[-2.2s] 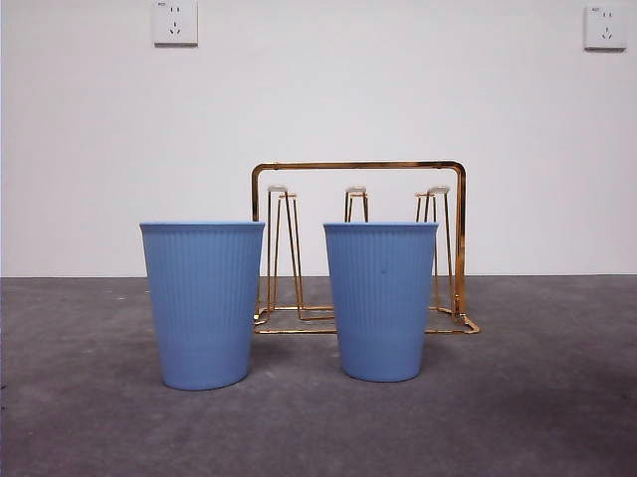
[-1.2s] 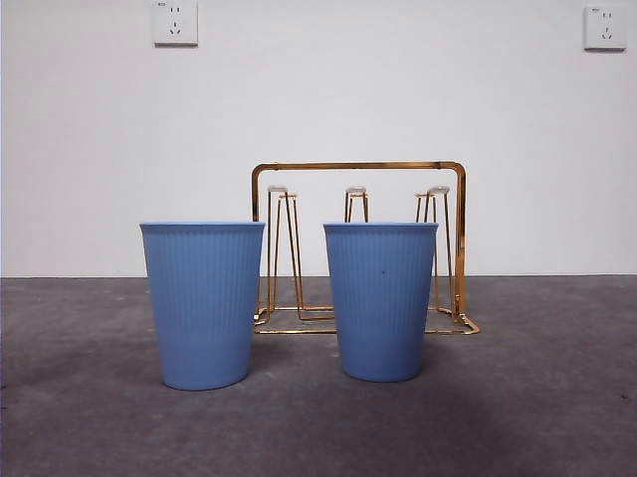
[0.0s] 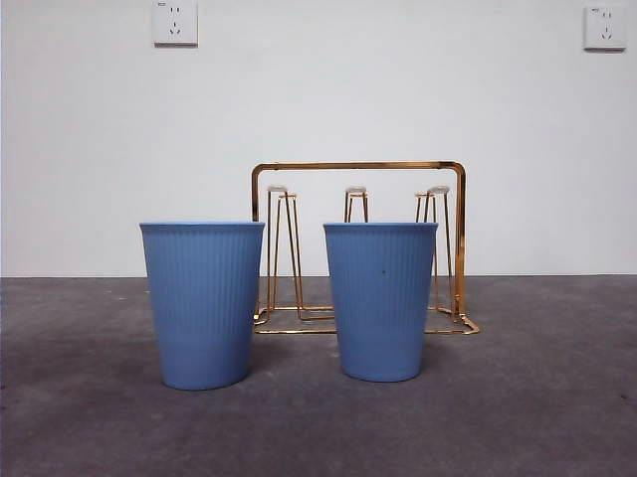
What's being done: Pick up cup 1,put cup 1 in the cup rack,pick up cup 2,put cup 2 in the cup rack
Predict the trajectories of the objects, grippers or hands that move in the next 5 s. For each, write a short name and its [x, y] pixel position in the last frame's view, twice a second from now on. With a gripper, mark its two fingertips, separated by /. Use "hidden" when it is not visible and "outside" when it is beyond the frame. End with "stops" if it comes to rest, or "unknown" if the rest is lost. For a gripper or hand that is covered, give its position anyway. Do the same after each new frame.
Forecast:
right black gripper: outside [485, 43]/[562, 110] [394, 223]/[461, 242] [416, 264]/[423, 266] outside outside outside outside outside outside outside

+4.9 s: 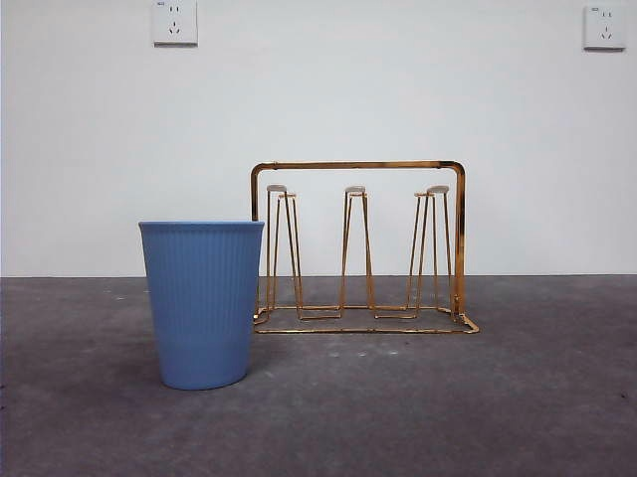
blue ribbed cup: hidden hidden hidden hidden [428, 2] [449, 83] [442, 139] [443, 205] [446, 236] [449, 241] [444, 240]
left black gripper: outside outside outside outside outside [426, 74]/[485, 60] [420, 129]/[476, 120] [421, 194]/[475, 188] [422, 223]/[478, 218] [411, 245]/[491, 242] [398, 295]/[493, 292]

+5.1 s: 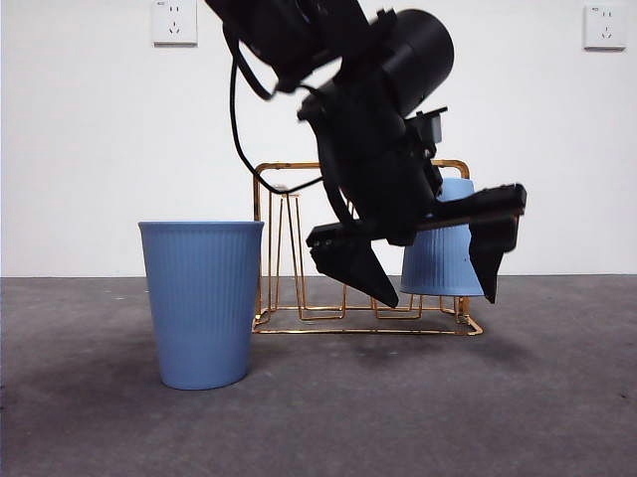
left black gripper: [395, 307]/[493, 303] [392, 79]/[479, 66] outside outside outside outside outside outside outside outside outside
right black gripper: outside outside [301, 31]/[379, 87] [228, 172]/[313, 210] [235, 257]/[262, 266] outside outside outside outside outside outside

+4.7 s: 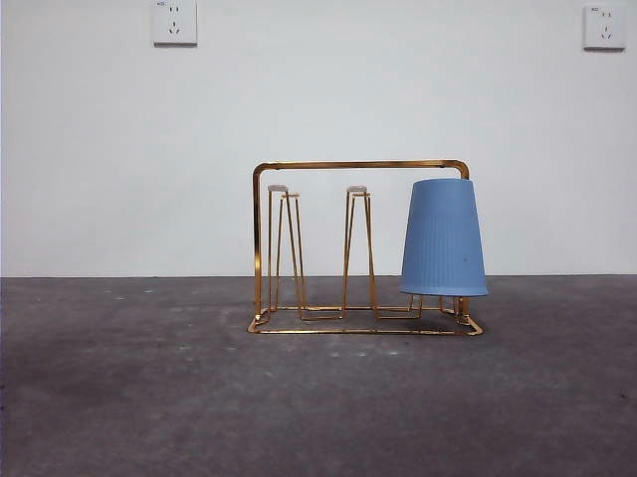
blue ribbed cup: hidden hidden hidden hidden hidden [254, 0] [268, 17] [265, 67] [268, 127] [274, 172] [272, 212]
left black gripper: outside outside outside outside outside outside [253, 13]/[318, 1] [243, 58]/[307, 47] [247, 119]/[308, 110] [253, 161]/[312, 156] [250, 199]/[310, 198]

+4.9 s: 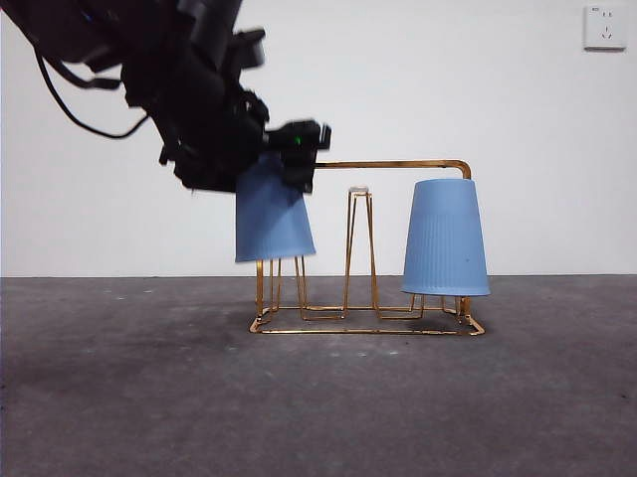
blue ribbed cup: [272, 209] [272, 226] [276, 238] stops
left black gripper: [251, 195]/[310, 193] [246, 218]/[312, 218] [237, 265]/[312, 268] [190, 266]/[278, 252] outside outside outside outside outside outside outside

